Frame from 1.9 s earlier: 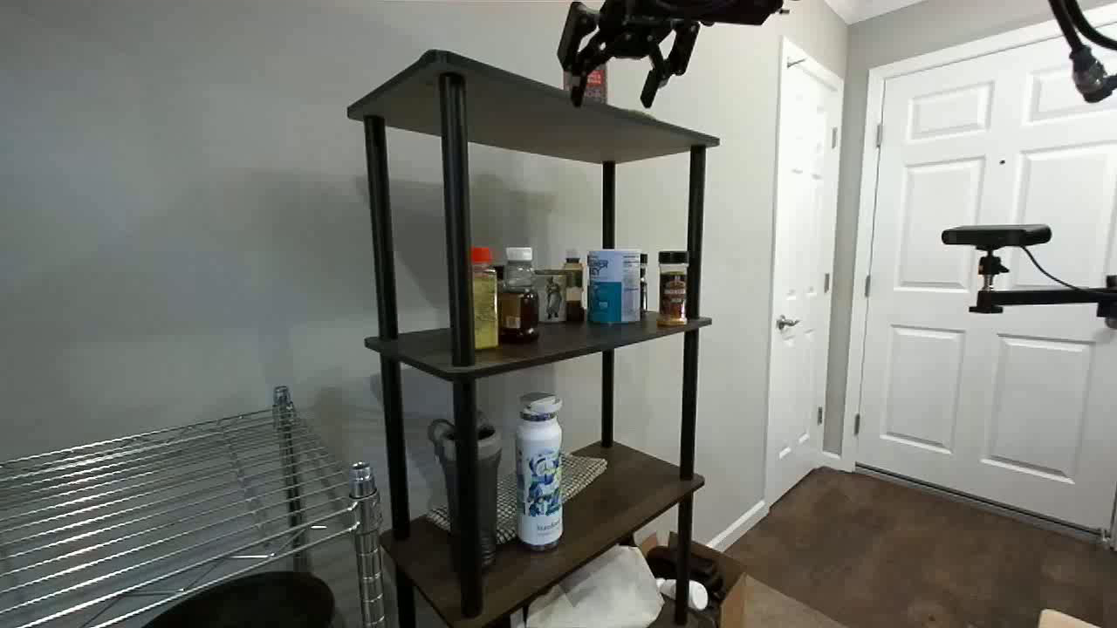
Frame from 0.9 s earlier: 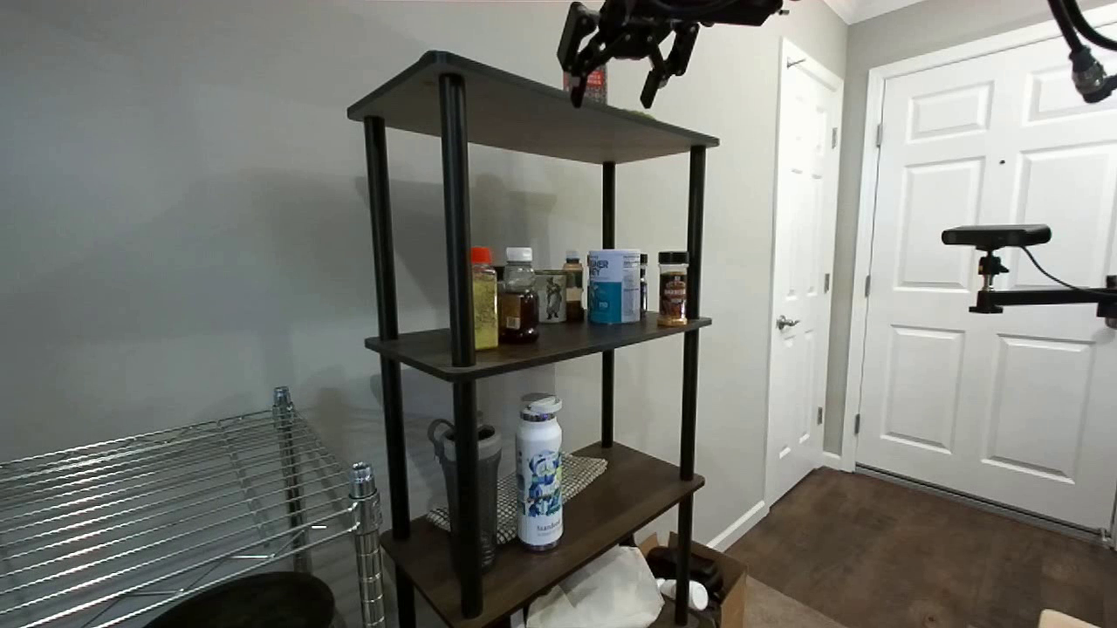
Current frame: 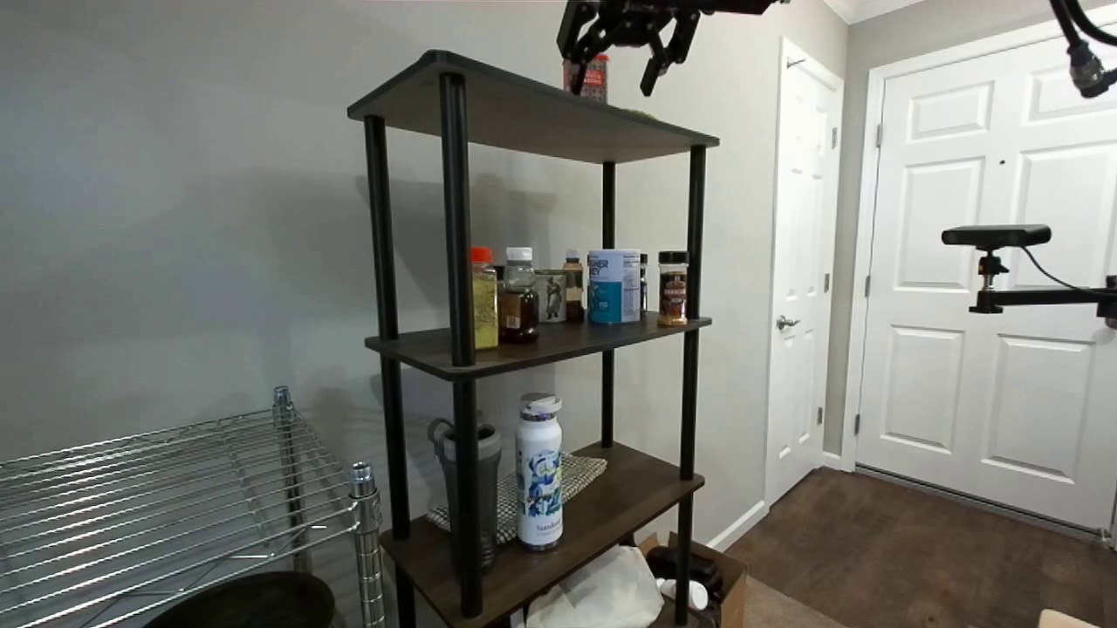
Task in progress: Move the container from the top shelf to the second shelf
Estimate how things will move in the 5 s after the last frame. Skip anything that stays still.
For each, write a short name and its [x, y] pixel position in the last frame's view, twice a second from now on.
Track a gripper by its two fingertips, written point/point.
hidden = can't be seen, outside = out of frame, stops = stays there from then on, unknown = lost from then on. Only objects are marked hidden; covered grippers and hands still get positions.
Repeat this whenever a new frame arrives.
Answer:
gripper: [642, 92]/[578, 90] outside [648, 20]/[587, 18] [632, 57]/[574, 56] [619, 73]/[561, 73] [623, 81]/[567, 81] [621, 76]/[567, 74] [607, 87]/[553, 85] [606, 82]/[552, 79] [607, 76]/[554, 72] [602, 71]/[561, 68]

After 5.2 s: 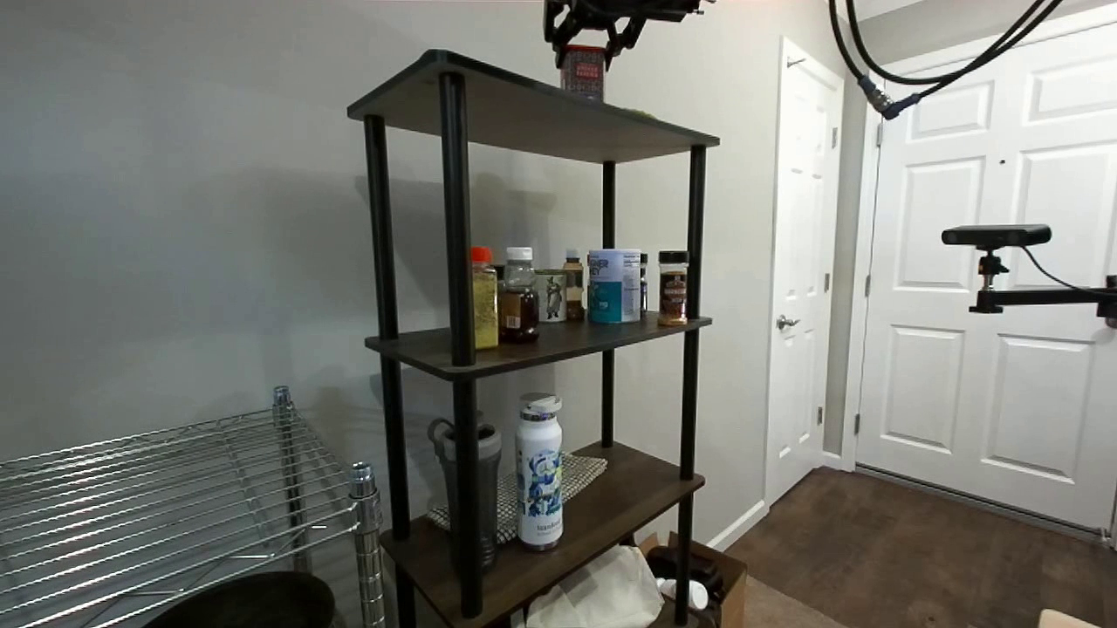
red-lidded paprika tin: [583, 75] [588, 36] [599, 18] [610, 1] [615, 13] [619, 27] [630, 67] [648, 126] [666, 166] [676, 199] [654, 207]
gripper: [603, 67]/[562, 64] [609, 21]/[566, 15] outside outside outside [640, 8]/[588, 1] [653, 37]/[597, 31] [671, 120]/[616, 120] [696, 160]/[645, 164] [699, 184]/[651, 190] [665, 193]/[620, 195]

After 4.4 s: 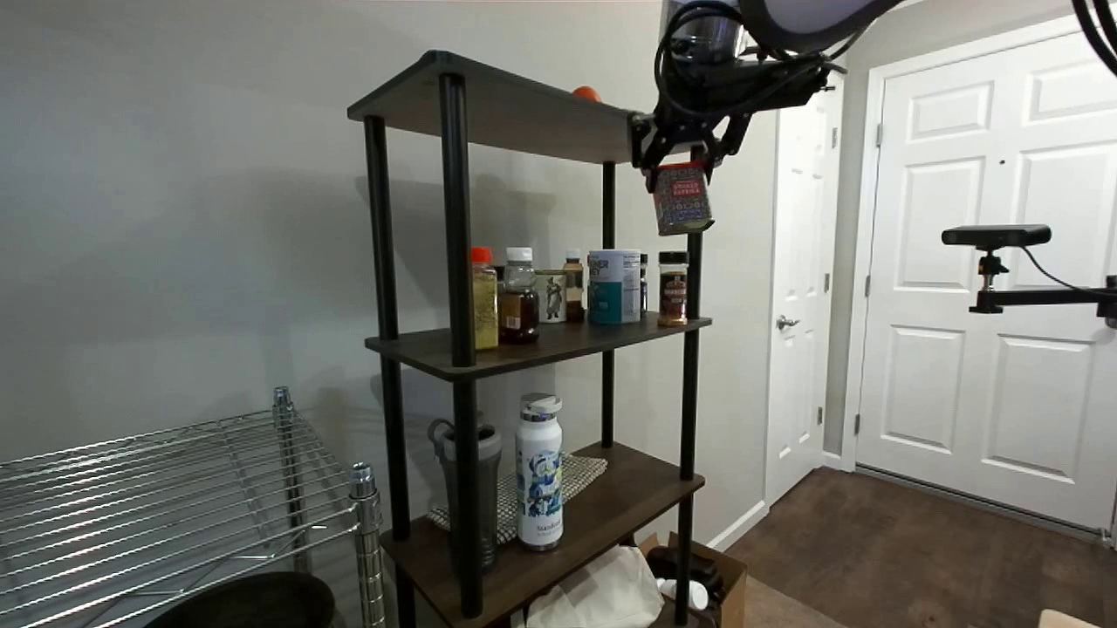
red-lidded paprika tin: [681, 197] [659, 205] [637, 213] [630, 225] [626, 239] [624, 257] [619, 274] [602, 287] [599, 292] stops
gripper: [701, 181]/[653, 187] [671, 190]/[625, 192] [658, 203]/[614, 203] [660, 208]/[617, 207] [648, 229]/[606, 226] [645, 245]/[604, 245] [645, 261]/[605, 262] [622, 273]/[583, 274] stops

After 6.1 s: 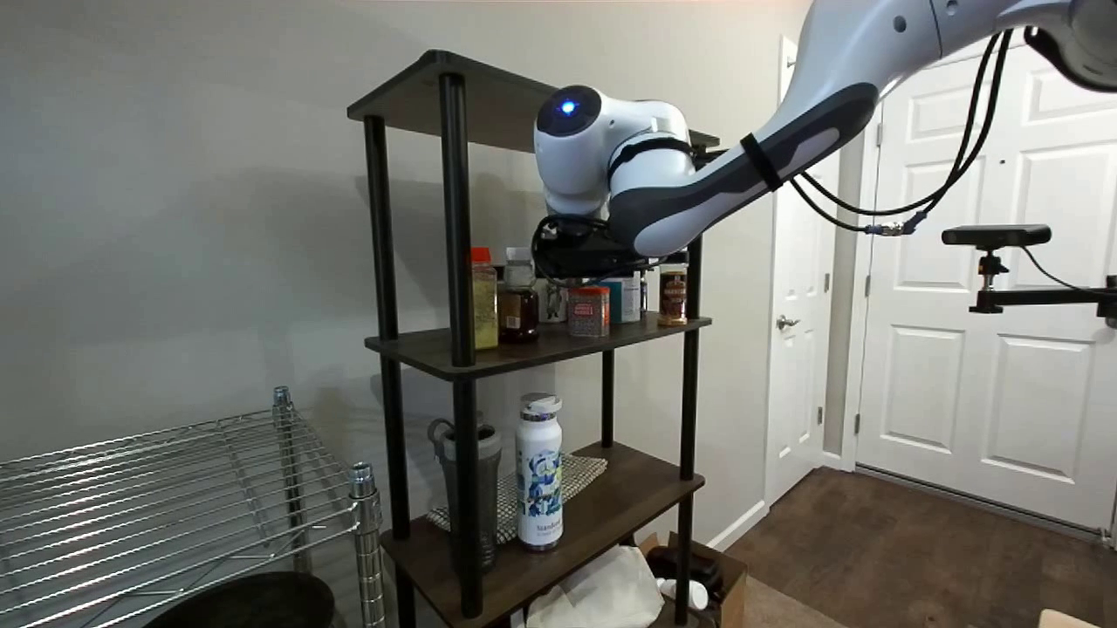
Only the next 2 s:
gripper: [610, 266]/[561, 266] [611, 254]/[561, 253] [617, 253]/[565, 253] [650, 228]/[594, 227] [650, 212]/[586, 209]

